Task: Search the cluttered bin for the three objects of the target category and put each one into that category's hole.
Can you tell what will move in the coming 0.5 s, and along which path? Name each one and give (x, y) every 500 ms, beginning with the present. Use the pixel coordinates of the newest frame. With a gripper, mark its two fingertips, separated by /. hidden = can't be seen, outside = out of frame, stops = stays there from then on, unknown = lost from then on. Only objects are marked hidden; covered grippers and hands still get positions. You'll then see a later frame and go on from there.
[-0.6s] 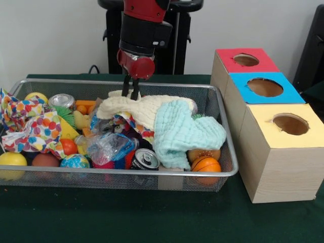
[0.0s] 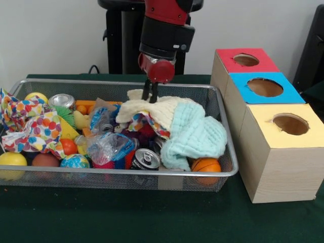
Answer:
cream knitted cloth: (153, 109) (173, 110)
mint green cloth: (191, 135) (198, 138)
polka dot wrapper: (149, 125) (180, 132)
gripper: (148, 109)/(143, 102) (175, 101)/(170, 94)

